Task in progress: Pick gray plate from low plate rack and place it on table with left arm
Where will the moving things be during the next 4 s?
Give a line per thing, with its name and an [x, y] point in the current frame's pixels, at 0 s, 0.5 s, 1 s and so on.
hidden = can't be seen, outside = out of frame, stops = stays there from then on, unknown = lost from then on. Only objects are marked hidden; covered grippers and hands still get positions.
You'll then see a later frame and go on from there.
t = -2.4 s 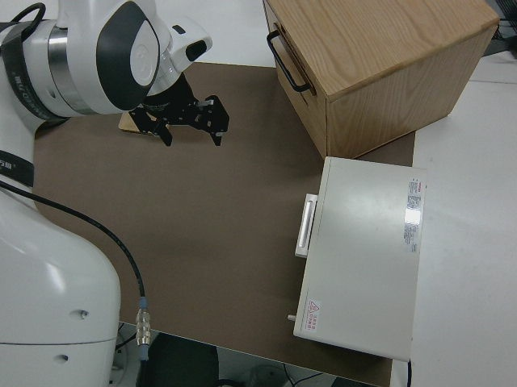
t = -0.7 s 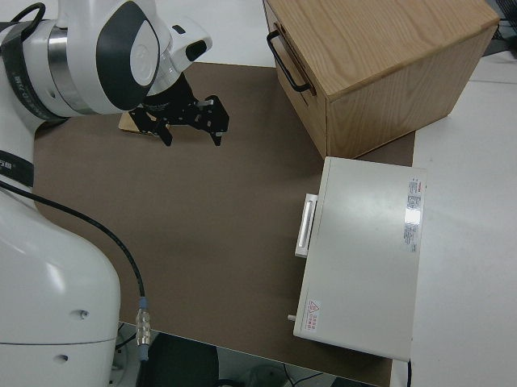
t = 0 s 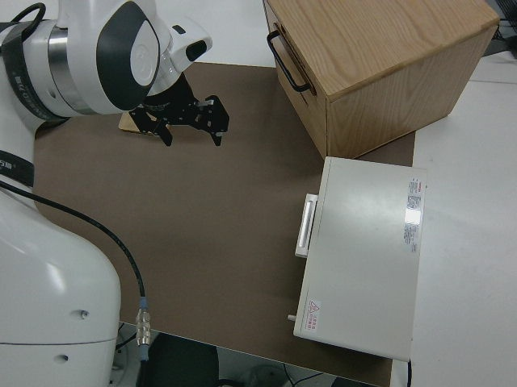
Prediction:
gray plate: hidden hidden hidden [15, 188] [22, 191] [31, 195] [35, 196] [37, 197] [39, 198]

